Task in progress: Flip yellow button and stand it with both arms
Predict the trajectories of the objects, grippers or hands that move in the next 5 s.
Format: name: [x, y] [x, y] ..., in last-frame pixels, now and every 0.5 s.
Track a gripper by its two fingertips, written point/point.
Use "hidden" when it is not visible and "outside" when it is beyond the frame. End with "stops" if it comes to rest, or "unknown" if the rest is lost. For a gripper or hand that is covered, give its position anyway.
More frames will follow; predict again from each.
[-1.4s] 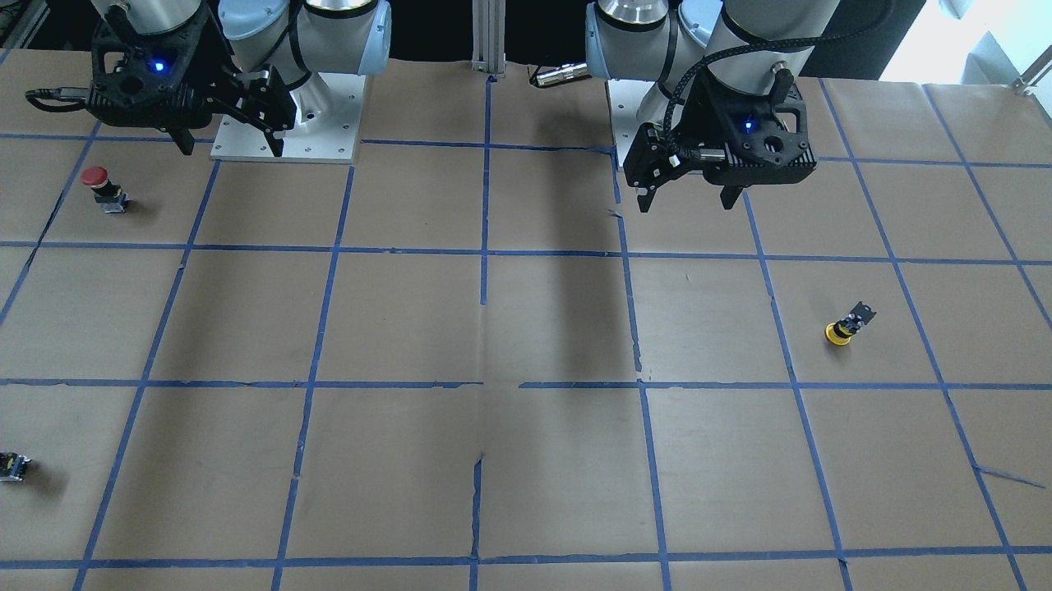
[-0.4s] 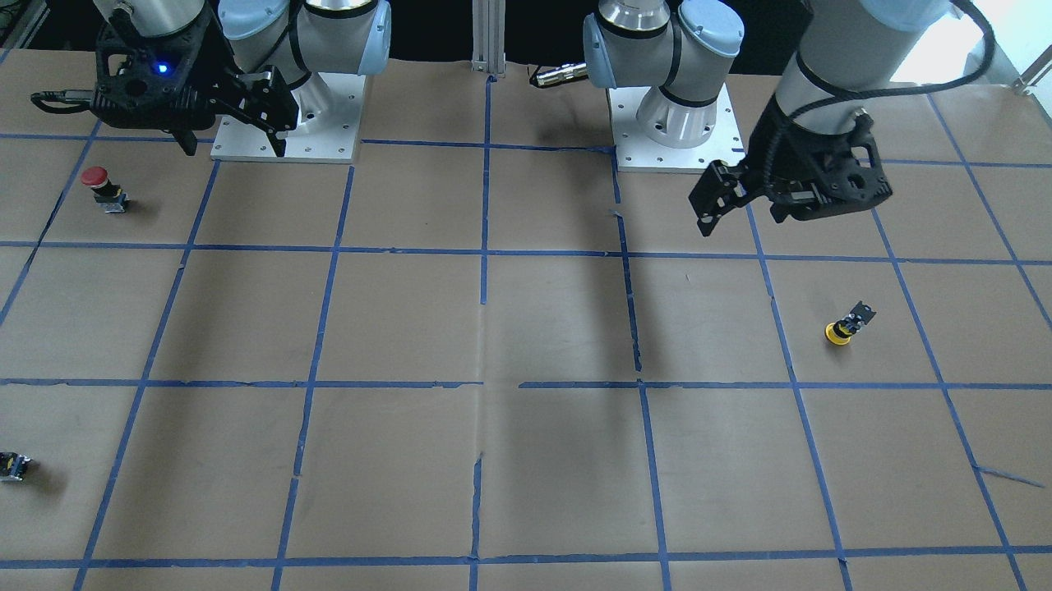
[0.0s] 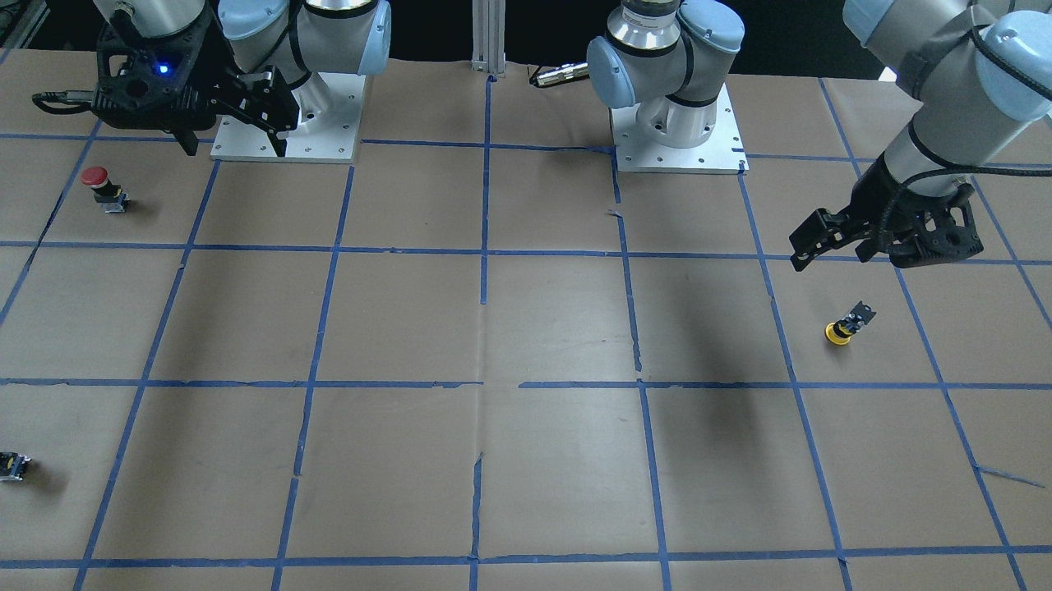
yellow push button: [850, 323] [850, 323] [850, 323] [850, 323] [850, 323] [850, 323] [850, 323] [832, 325] [777, 331] [722, 337] [632, 309]
robot's left gripper: [853, 258]/[794, 266] [880, 279]/[824, 264] [904, 321]/[851, 290] [898, 334]/[849, 300] [881, 331]/[840, 299] [868, 324]/[837, 297] [870, 323]/[842, 300] [867, 325]/[841, 305] [856, 334]/[841, 319] [763, 338]/[750, 320] [647, 320]/[640, 299]
robot's right gripper: [279, 151]/[198, 150] [279, 152]/[198, 151] [279, 153]/[198, 152] [279, 154]/[198, 154] [278, 154]/[197, 153] [278, 153]/[197, 152] [280, 154]/[199, 153] [281, 156]/[200, 155] [281, 156]/[200, 155] [298, 162]/[222, 157] [331, 174]/[278, 160]

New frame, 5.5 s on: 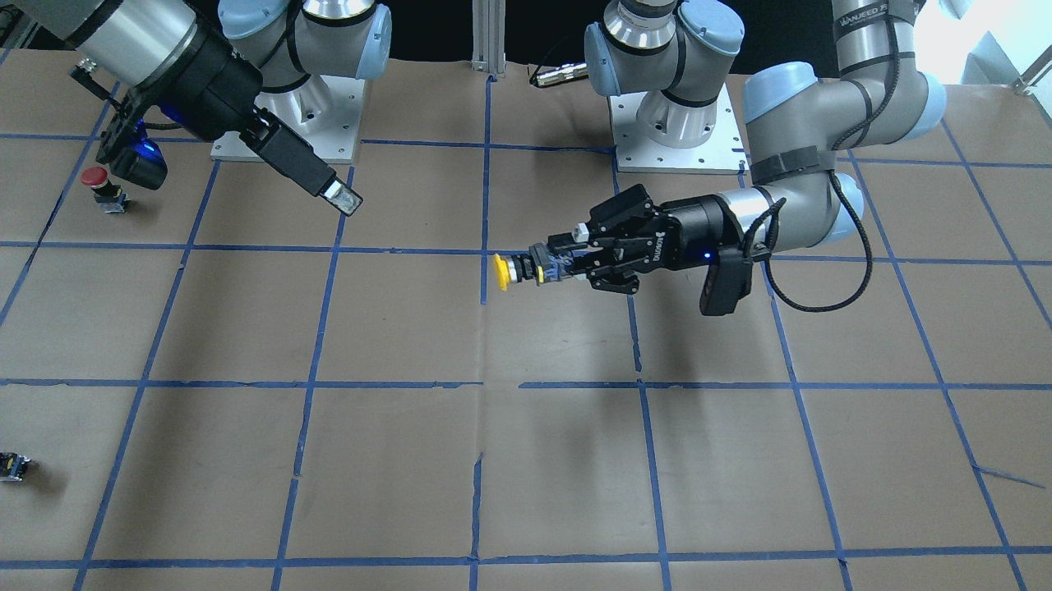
yellow push button: [526, 268] [464, 220] [433, 191] [430, 188] [429, 190] [430, 188] [414, 195] [380, 211] [346, 227] [293, 252] [226, 284]
robot's left gripper: [548, 268]/[548, 247] [469, 215]/[469, 191] [453, 199]/[454, 173] [452, 197]/[453, 169] [452, 197]/[452, 170] [452, 198]/[453, 171] [452, 195]/[452, 165] [467, 210]/[463, 135] [516, 225]/[478, 163] [608, 227]/[542, 195] [714, 209]/[640, 202]
robot's right gripper: [355, 205]/[326, 178] [408, 221]/[380, 195] [421, 228]/[397, 199] [413, 216]/[391, 185] [412, 198]/[390, 168] [418, 194]/[404, 175] [420, 191]/[409, 177] [414, 193]/[404, 180] [353, 222]/[337, 213] [273, 248]/[245, 243] [196, 292]/[165, 288]

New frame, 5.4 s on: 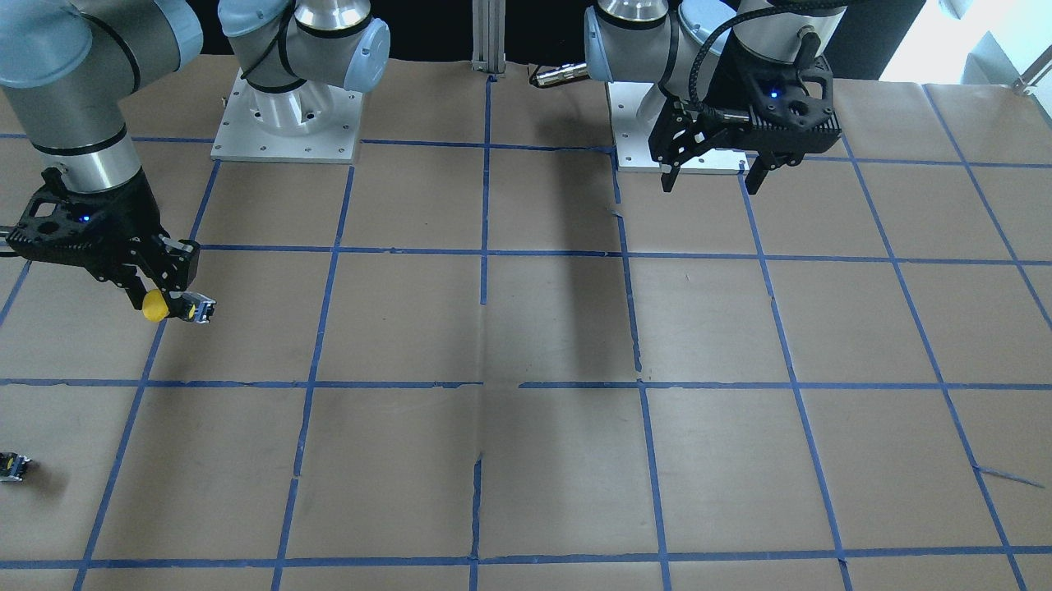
yellow push button: [178, 307] [136, 311] [95, 315] [58, 319] stops
robot's right gripper: [176, 307]/[146, 304] [123, 307]/[93, 300] [78, 303]/[48, 291] [57, 322]/[29, 307] [59, 322]/[33, 306] [55, 321]/[31, 304] [53, 320]/[29, 304] [57, 322]/[28, 302] [69, 326]/[17, 290] [71, 323]/[14, 285] [75, 304]/[9, 269]

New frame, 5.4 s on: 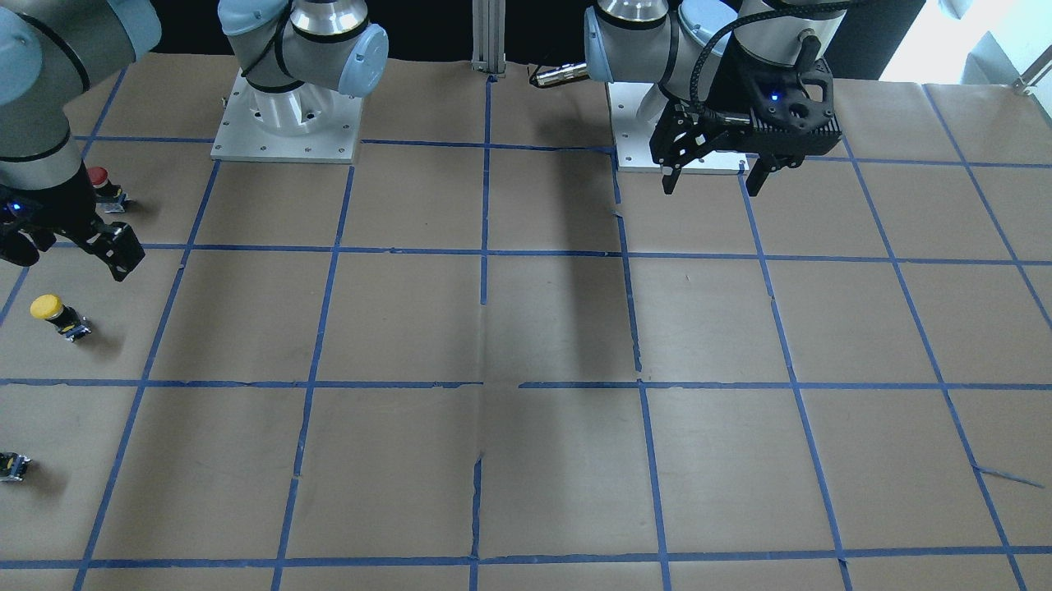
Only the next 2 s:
robot's right gripper: [118, 277]/[50, 248] [212, 226]/[139, 216] [288, 178]/[207, 181] [286, 181]/[207, 183] [278, 182]/[198, 182]

